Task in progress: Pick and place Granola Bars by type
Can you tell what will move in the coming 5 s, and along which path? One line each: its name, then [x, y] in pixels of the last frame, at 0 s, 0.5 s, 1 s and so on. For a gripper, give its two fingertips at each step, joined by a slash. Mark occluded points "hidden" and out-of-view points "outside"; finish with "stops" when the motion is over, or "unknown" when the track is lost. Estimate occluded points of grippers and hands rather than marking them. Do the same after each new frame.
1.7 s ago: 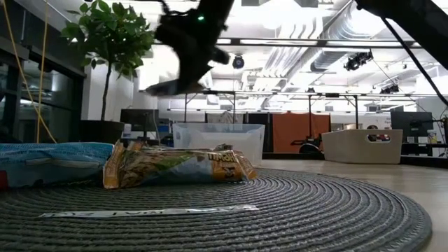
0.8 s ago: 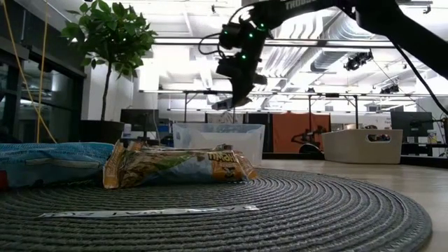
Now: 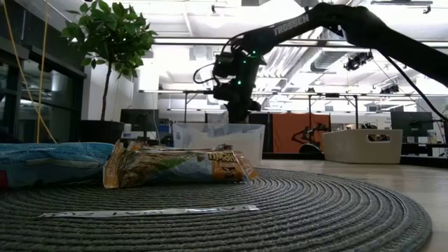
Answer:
robot's right gripper: [231, 130]/[232, 130] [233, 131]/[234, 131] [231, 129]/[234, 130] [212, 51]/[211, 59] outside/[196, 8] outside [76, 54]/[82, 61] [73, 110]/[78, 112] [44, 122]/[53, 125] [51, 138]/[65, 137] [56, 159]/[69, 156]

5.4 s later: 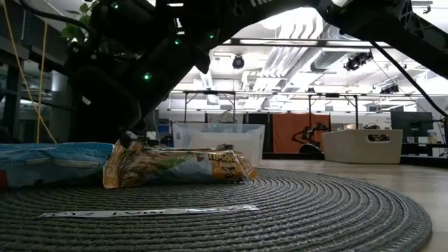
brownish wrapped granola bar: hidden hidden hidden hidden hidden hidden hidden [221, 43] [231, 75] [243, 115] hidden
orange-ended granola bar: [179, 167] [185, 167] [189, 167] stops
light blue granola bar: [48, 165] [52, 166] [55, 166] stops
round grey woven placemat: [189, 206] [200, 208] [207, 209] [208, 209] stops
robot's right gripper: [60, 168]/[75, 166] [65, 168]/[75, 168] [62, 164]/[67, 165] [34, 81]/[38, 86] outside outside outside [211, 34]/[212, 35] [234, 78]/[235, 78] [243, 125]/[244, 125] [228, 121]/[229, 121]

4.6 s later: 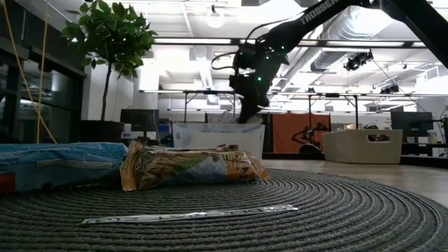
robot's right gripper: [238, 124]/[239, 124] [228, 125]/[228, 125] [227, 127]/[229, 128] [226, 120]/[228, 121] [212, 72]/[215, 78] [194, 13]/[193, 25] [196, 36]/[194, 48] [179, 43]/[181, 59] [155, 48]/[156, 65] [193, 98]/[187, 112] [192, 123]/[187, 129]

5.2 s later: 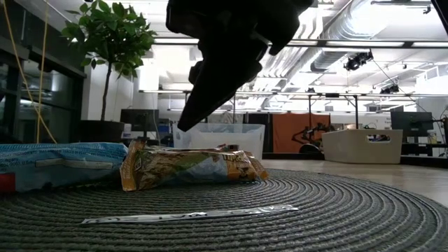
dark purple granola bar: [180, 161] [180, 161] [180, 161] [180, 161] [180, 161] [167, 142] [150, 118] [143, 34] [178, 8] [236, 31] [251, 22]
robot's right gripper: [185, 122]/[181, 128] [174, 145]/[172, 148] [174, 159]/[172, 160] [173, 173]/[171, 171] [173, 174]/[172, 172] [174, 174]/[173, 174] [141, 115]/[141, 117] [105, 2]/[106, 7] outside [239, 42]/[238, 43] [251, 36]/[251, 38]

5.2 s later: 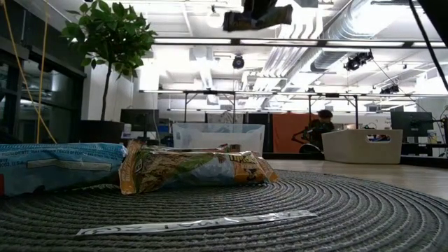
dark purple granola bar: [258, 19] [253, 0] [246, 0] [226, 57] [223, 109] [233, 124] [237, 134] hidden hidden hidden hidden
robot's right gripper: [256, 21]/[255, 22] outside outside [221, 56]/[221, 56] [215, 110]/[215, 111] [225, 123]/[225, 124] [235, 145]/[235, 145] [232, 140]/[233, 141] [221, 105]/[223, 107] [214, 18]/[212, 32] outside

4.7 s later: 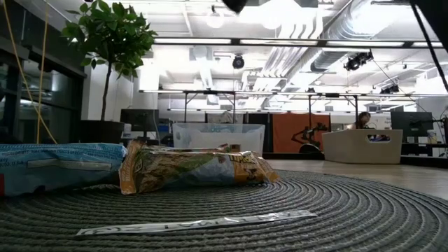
robot's right gripper: outside outside outside outside/[189, 19] [204, 94]/[192, 103] [250, 98]/[230, 110] [271, 98]/[246, 112] [230, 52]/[215, 73] [209, 52]/[201, 70] [175, 7]/[171, 27] [167, 5]/[166, 26]

